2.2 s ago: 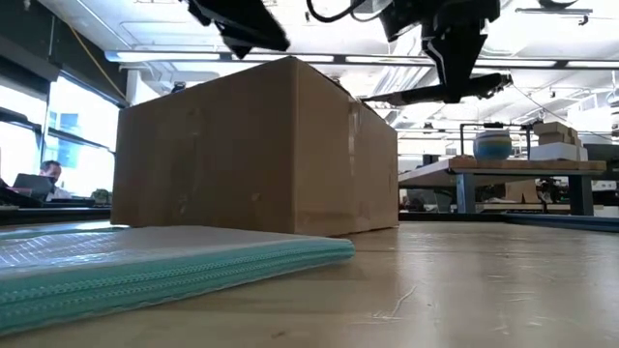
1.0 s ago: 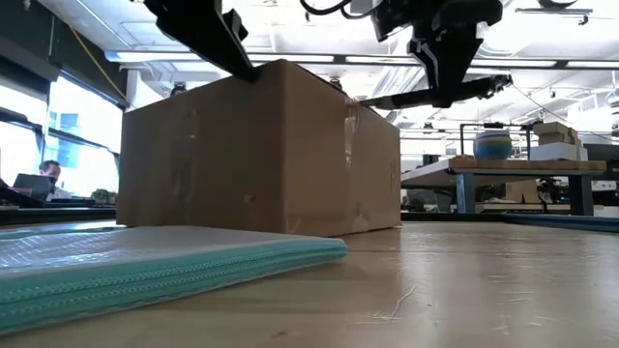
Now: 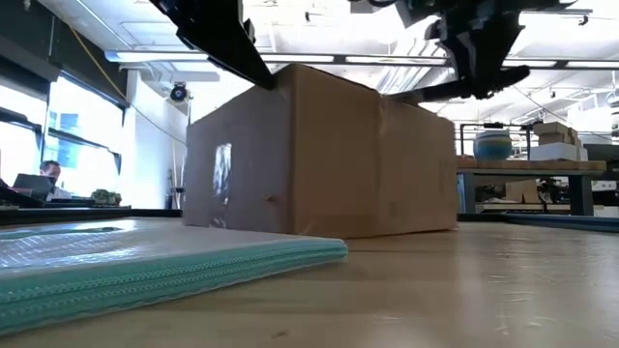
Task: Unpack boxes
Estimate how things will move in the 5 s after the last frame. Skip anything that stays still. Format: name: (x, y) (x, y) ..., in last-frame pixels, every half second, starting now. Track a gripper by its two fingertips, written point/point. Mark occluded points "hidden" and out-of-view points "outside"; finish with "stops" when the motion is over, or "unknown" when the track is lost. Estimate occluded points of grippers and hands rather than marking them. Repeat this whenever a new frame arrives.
brown cardboard box: (319, 158) (369, 160) (399, 161) stops
black utility knife: (458, 87) (469, 94) (443, 66) (472, 71) (500, 76) (515, 76) (508, 68) hidden hidden hidden hidden
robot's left gripper: (280, 89)/(278, 87) (277, 100)/(277, 100) (265, 115)/(266, 116) (258, 80)/(258, 79) (243, 104)/(243, 104) (275, 102)/(273, 100) (297, 38)/(294, 32) outside outside outside outside
robot's right gripper: (479, 111)/(468, 109) (488, 119)/(475, 116) (468, 97)/(456, 96) (527, 92)/(520, 93) (521, 102)/(521, 102) (534, 113)/(534, 112) (508, 101)/(502, 101) outside outside outside outside

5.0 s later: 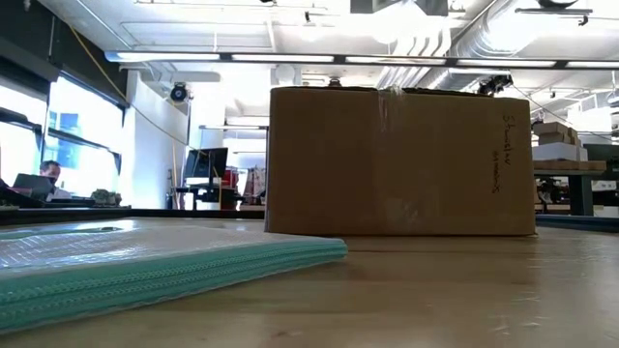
brown cardboard box: (399, 161) (399, 161) (399, 161) (399, 161) (399, 161) (399, 161) (399, 161) (398, 161) (403, 161) (423, 158) (446, 153)
black utility knife: hidden hidden hidden hidden hidden hidden (479, 27) (501, 50) (478, 56) (487, 56) (507, 55)
robot's left gripper: outside outside outside outside outside outside (271, 34)/(270, 14) (250, 97)/(253, 88) (275, 120)/(278, 114) (280, 122)/(284, 116) (267, 104)/(272, 98)
robot's right gripper: outside outside (320, 2)/(349, 18) outside outside outside (483, 43)/(491, 56) (519, 75)/(527, 78) (465, 76)/(472, 80) (455, 67)/(455, 74) outside

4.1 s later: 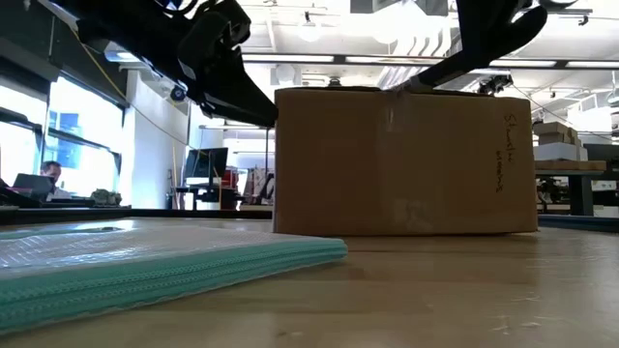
brown cardboard box: (404, 161) (427, 157) (451, 152) (454, 151) (377, 163) (336, 156) (326, 155) (326, 157) (326, 150) (327, 149) (335, 155)
black utility knife: (471, 56) (491, 56) (511, 55) (513, 62) (440, 97) (394, 72) (348, 51) (342, 79) (359, 55) (370, 71) (403, 81)
robot's left gripper: (277, 124)/(280, 118) (282, 120)/(285, 113) (266, 92)/(271, 85) (304, 79)/(304, 75) (277, 101)/(277, 101) (288, 74)/(288, 74) (302, 31)/(302, 31) (278, 140)/(278, 140) (273, 120)/(273, 120) (266, 146)/(266, 146) (257, 150)/(257, 150)
robot's right gripper: (465, 76)/(472, 80) (431, 58)/(430, 67) outside/(478, 6) (510, 89)/(518, 91) (422, 127)/(429, 126) (375, 99)/(380, 97) (353, 57)/(360, 62) (333, 94)/(341, 101) (359, 59)/(367, 67) (339, 76)/(347, 85) (373, 123)/(381, 126)

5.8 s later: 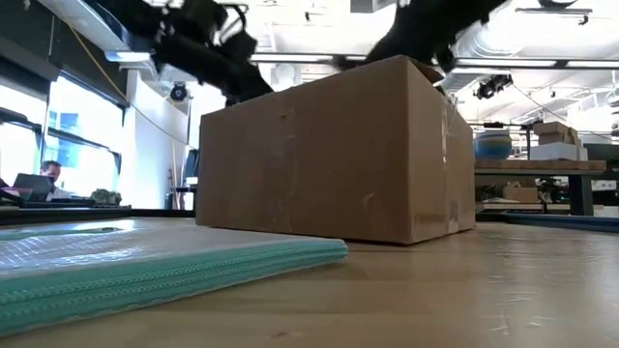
brown cardboard box: (339, 157) (349, 158) (355, 158) (352, 158) (349, 157) stops
black utility knife: (372, 67) (404, 80) (426, 89) hidden hidden hidden hidden hidden hidden hidden hidden
robot's left gripper: (284, 101)/(284, 101) (280, 143)/(280, 143) (264, 114)/(264, 114) (265, 20)/(263, 15) outside outside outside outside outside outside outside
robot's right gripper: (366, 73)/(372, 79) (392, 129)/(398, 131) (398, 76)/(399, 78) outside outside outside outside outside/(305, 32) outside outside outside

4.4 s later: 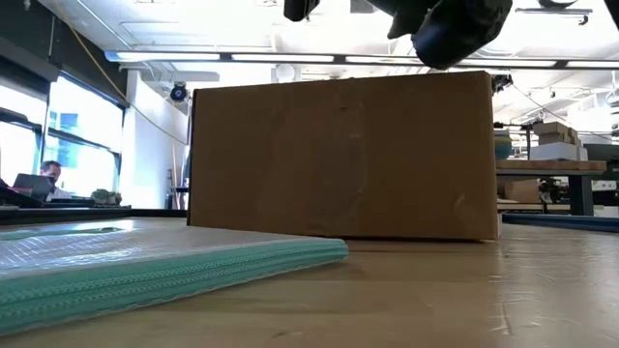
brown cardboard box: (346, 157) (346, 157) (346, 157) (346, 157) (346, 157) (346, 157) (365, 157) (395, 152) (409, 150) stops
black utility knife: hidden hidden hidden hidden hidden (339, 46) (329, 43) (320, 35) (318, 34) (320, 39) (320, 41)
robot's left gripper: outside outside outside outside (200, 6)/outside (260, 56)/(259, 49) (266, 137)/(266, 135) (279, 89)/(280, 86) (280, 84)/(277, 78) (276, 122)/(272, 117) (275, 122)/(272, 118)
robot's right gripper: outside outside outside outside outside (333, 25)/(335, 29) (329, 25)/(328, 30) (324, 12)/(322, 17) (321, 16)/(319, 20) (306, 48)/(305, 51) (309, 57)/(308, 59)

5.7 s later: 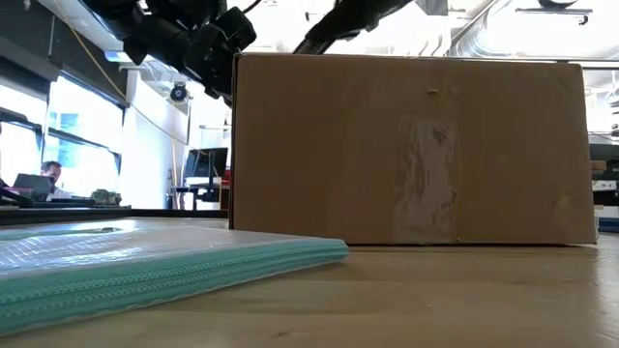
black utility knife: (317, 43) (317, 47) (348, 54) (326, 50) (350, 56) (363, 57) (355, 51) (334, 41) hidden hidden hidden
robot's left gripper: (275, 123)/(271, 118) (275, 123)/(271, 118) (274, 124)/(270, 119) (274, 124)/(270, 119) (274, 124)/(270, 118) (273, 106)/(270, 99) (308, 45)/(307, 39) (324, 55)/(325, 52) (292, 1)/outside outside outside
robot's right gripper: (308, 46)/(306, 48) (309, 63)/(307, 64) (338, 74)/(335, 74) (323, 58)/(321, 60) (337, 83)/(335, 84) (355, 88)/(353, 88) (329, 60)/(328, 61) (324, 51)/(322, 53) (350, 50)/(345, 56) outside outside

